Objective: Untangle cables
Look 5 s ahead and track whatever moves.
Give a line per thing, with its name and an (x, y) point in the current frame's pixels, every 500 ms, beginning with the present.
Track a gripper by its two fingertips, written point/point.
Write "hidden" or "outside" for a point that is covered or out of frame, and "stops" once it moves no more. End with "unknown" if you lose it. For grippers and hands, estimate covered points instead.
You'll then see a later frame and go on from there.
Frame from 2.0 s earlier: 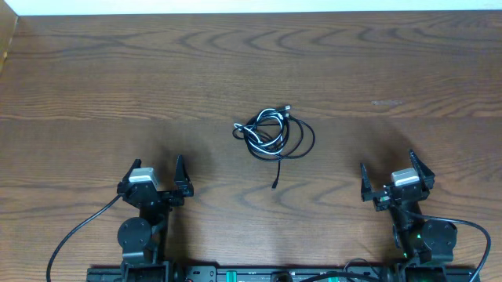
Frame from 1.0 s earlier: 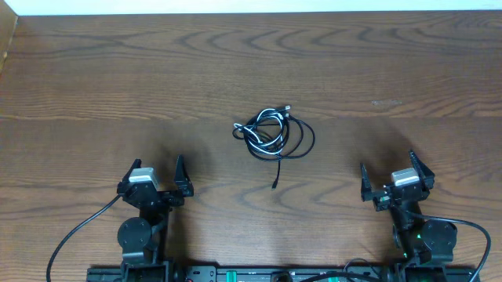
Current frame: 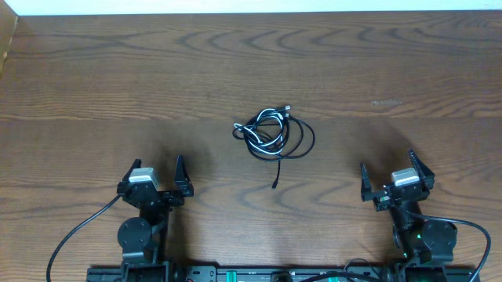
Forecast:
robot's left gripper: (142, 161)/(182, 158) (142, 161)/(182, 158) (142, 161)/(182, 158) (142, 161)/(182, 158) (144, 162)/(183, 159) (142, 151)/(182, 148) (145, 124)/(186, 122) (163, 83)/(204, 81) (186, 79)/(224, 77) (218, 103)/(247, 88) (249, 117)/(272, 114)
robot's right gripper: (362, 163)/(406, 151) (362, 163)/(406, 151) (362, 163)/(406, 151) (362, 163)/(406, 151) (360, 164)/(404, 151) (363, 155)/(409, 140) (352, 129)/(392, 108) (344, 101)/(377, 85) (340, 90)/(372, 76) (342, 87)/(373, 77) (343, 86)/(373, 77)

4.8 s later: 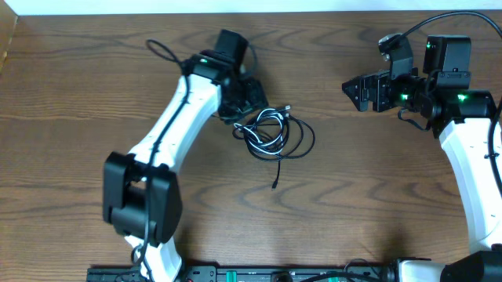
black cable: (276, 139) (276, 139) (276, 139) (276, 139) (274, 117) (270, 107) (265, 116) (260, 122) (257, 124) (253, 125) (252, 125)
white cable: (263, 132) (263, 132) (263, 132) (263, 132) (263, 119) (263, 112) (260, 117) (258, 121) (254, 120) (251, 118) (250, 117)
robot's left gripper: (245, 115)/(267, 105) (250, 123)/(267, 126) (251, 124)/(264, 129) (255, 130)/(257, 131) (259, 97)/(261, 98) (259, 69)/(260, 70) (258, 50)/(259, 51) (260, 81)/(261, 81) (266, 97)/(268, 97) (238, 82)/(266, 87) (221, 97)/(242, 103)
robot's right gripper: (343, 86)/(373, 77) (343, 88)/(372, 80) (342, 88)/(372, 82) (334, 93)/(363, 87) (323, 83)/(349, 79) (303, 87)/(326, 86) (302, 87)/(325, 86) (307, 89)/(331, 90) (314, 88)/(339, 90) stops

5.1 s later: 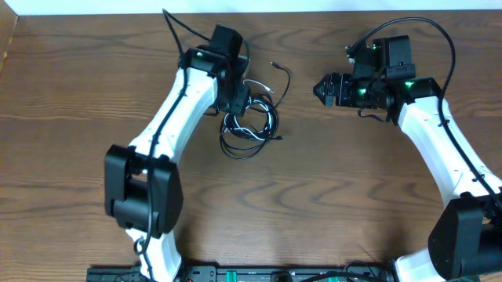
black cable: (252, 125) (252, 125) (252, 125) (254, 126) (236, 113) (237, 100) (246, 83) (227, 102) (227, 93) (223, 98) (228, 93)
white cable: (250, 117) (250, 117) (250, 117) (252, 117) (229, 113) (227, 109) (238, 93) (217, 118) (219, 102) (213, 110) (223, 103)
robot's left gripper: (222, 103)/(242, 110) (212, 130)/(227, 135) (220, 139)/(234, 144) (226, 141)/(227, 141) (230, 72)/(232, 73) (223, 22)/(224, 23) (226, 22)/(227, 22) (217, 22)/(218, 21) (209, 16)/(210, 15) (214, 13)/(215, 12) (214, 10)/(215, 9)
robot's right gripper: (315, 89)/(341, 92) (315, 91)/(341, 94) (315, 92)/(341, 95) (315, 93)/(341, 95) (310, 93)/(336, 95) (299, 85)/(322, 84) (291, 85)/(311, 84) (292, 87)/(313, 92) (266, 90)/(287, 94) (244, 93)/(261, 96) (232, 108)/(241, 110)

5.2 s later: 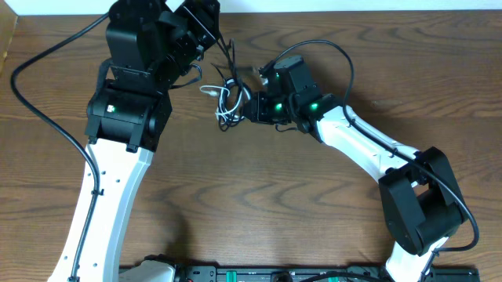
black cable: (230, 91) (257, 83) (287, 84) (317, 100) (294, 101) (290, 103) (290, 104) (290, 105) (291, 101) (290, 107) (286, 124)
white cable: (227, 101) (269, 99) (309, 100) (338, 108) (310, 102) (305, 101) (305, 100) (304, 99) (300, 95) (297, 103) (298, 124)
robot's left gripper: (214, 3)/(215, 2) outside (129, 24)/(130, 23) (147, 56)/(148, 55) (215, 64)/(223, 63) (256, 72)/(277, 70) (280, 96)/(301, 95) (286, 99)/(287, 99) (270, 74)/(271, 74) (225, 45)/(226, 45) (258, 60)/(265, 61)
robot's right gripper: (243, 111)/(243, 111) (293, 104)/(293, 104) (362, 115)/(362, 115) (354, 117)/(354, 117) (320, 97)/(320, 97) (318, 99)/(318, 99) (317, 100)/(317, 100) (329, 102)/(329, 102) (344, 114)/(344, 114) (355, 122)/(355, 122) (330, 114)/(334, 114)

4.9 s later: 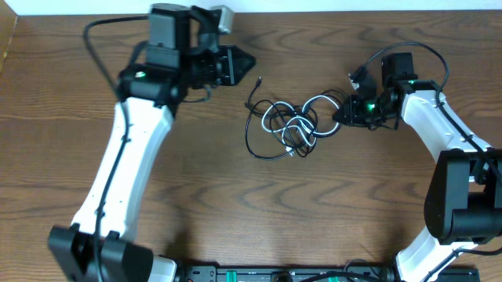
black cable: (285, 124) (287, 128) (288, 130) (288, 131) (288, 130) (288, 130) (288, 130) (289, 130) (301, 132) (327, 138) (327, 139)
white cable: (298, 124) (298, 126) (300, 127) (299, 127) (299, 127) (298, 127) (298, 127) (297, 126) (307, 126) (334, 130) (337, 135)
robot's left gripper: (253, 60)/(258, 60) (284, 88)/(296, 91) (290, 115)/(301, 123) (286, 123)/(296, 131) (289, 127)/(290, 127) (296, 88)/(297, 89) (290, 95)/(292, 96) (290, 95)/(291, 96) (289, 94)/(290, 95) (277, 94)/(278, 95) (262, 91)/(264, 92)
robot's right gripper: (332, 116)/(335, 116) (329, 105)/(343, 104) (328, 105)/(345, 104) (329, 105)/(347, 104) (329, 104)/(347, 103) (324, 98)/(342, 96) (324, 108)/(333, 107) (318, 112)/(318, 112) (324, 84)/(324, 84) (337, 86)/(337, 86) (374, 104)/(374, 104)

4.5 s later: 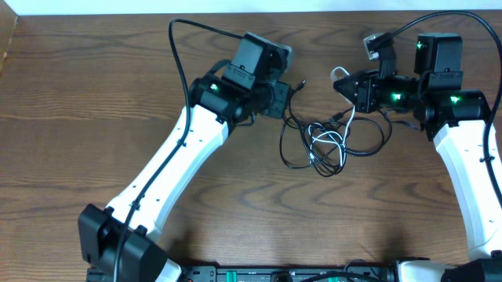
black cable: (327, 138) (327, 139) (326, 140) (326, 140) (326, 140) (326, 140) (306, 129) (284, 116) (293, 122) (300, 126) (296, 122)
white cable: (333, 129) (337, 135) (341, 141) (343, 143) (343, 143) (343, 143) (311, 135) (277, 127) (290, 133) (302, 136) (296, 131)
robot's left gripper: (279, 94)/(281, 95) (262, 91)/(264, 92) (264, 100)/(266, 100) (274, 104)/(286, 106) (292, 111)/(309, 115) (296, 123)/(313, 129) (305, 130)/(306, 130) (290, 80)/(291, 80) (303, 86)/(304, 86) (290, 77)/(291, 77) (296, 71)/(296, 72)
robot's right gripper: (335, 85)/(335, 85) (372, 102)/(372, 102) (380, 124)/(386, 126) (382, 123)/(401, 129) (377, 123)/(406, 132) (376, 122)/(407, 132) (368, 121)/(394, 127) (342, 59)/(369, 60) (313, 72)/(332, 66) (302, 81)/(313, 75) (294, 86)/(302, 81)

